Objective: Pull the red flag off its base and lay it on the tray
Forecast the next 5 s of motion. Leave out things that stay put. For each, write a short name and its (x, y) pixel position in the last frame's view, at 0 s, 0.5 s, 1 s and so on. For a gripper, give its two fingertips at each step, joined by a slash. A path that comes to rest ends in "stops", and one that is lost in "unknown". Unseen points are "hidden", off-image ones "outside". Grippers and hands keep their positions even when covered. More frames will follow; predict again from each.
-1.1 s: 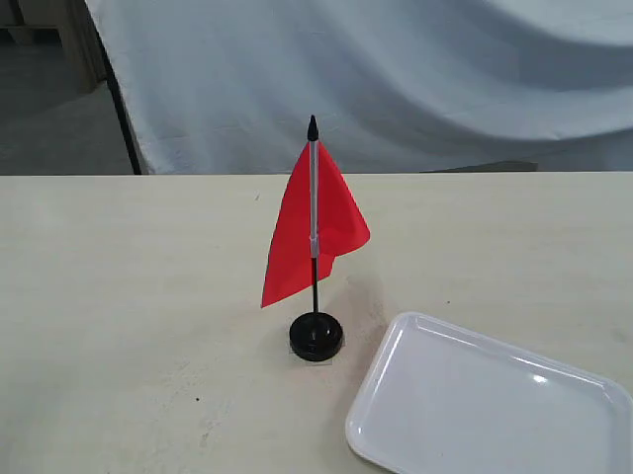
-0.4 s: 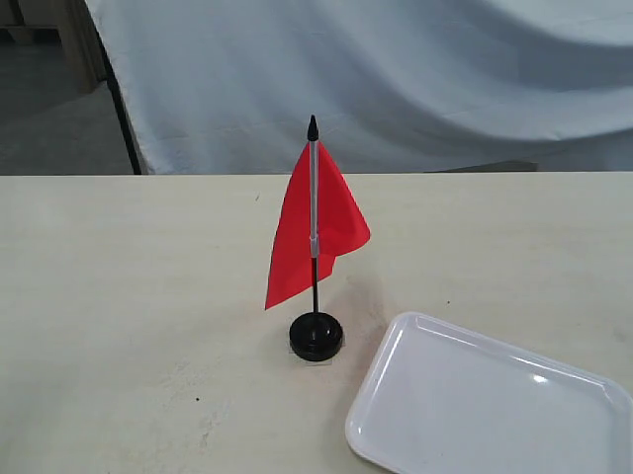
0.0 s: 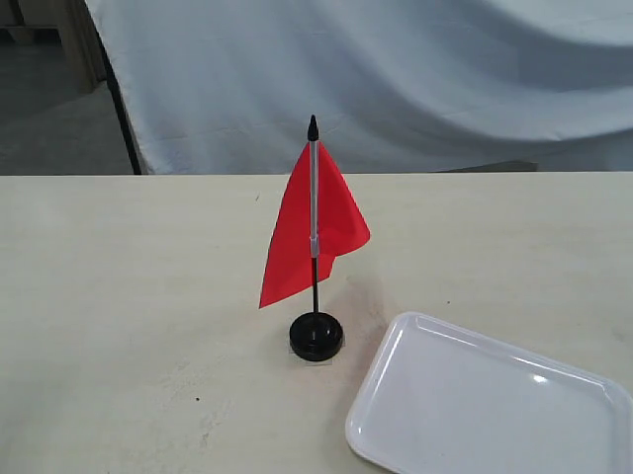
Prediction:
red flag on pole: (313, 223) (313, 223) (313, 223) (313, 223) (316, 207) (322, 180) (328, 153) (402, 154) (497, 348) (491, 408) (488, 413)
robot's right gripper: outside outside (511, 126)/(511, 126) (351, 234)/(351, 234) (326, 247)/(391, 207) (310, 230)/(370, 195) (339, 202)/(342, 199) (472, 136)/(476, 131) outside (571, 391)/(579, 360) (556, 375)/(575, 324)

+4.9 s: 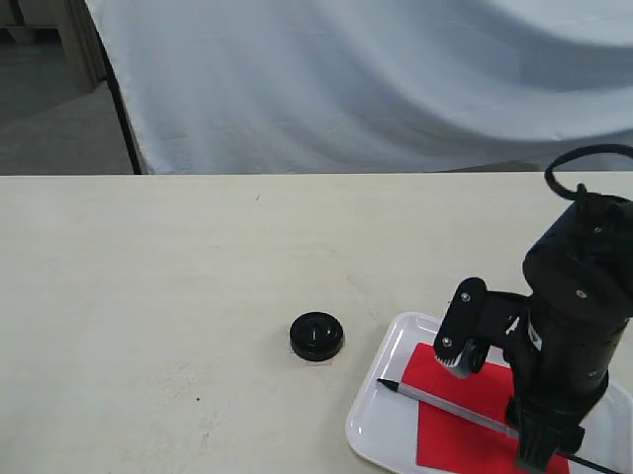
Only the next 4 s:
robot's right gripper: (561, 399)/(580, 339) (554, 289)/(554, 289) outside outside outside outside outside stops

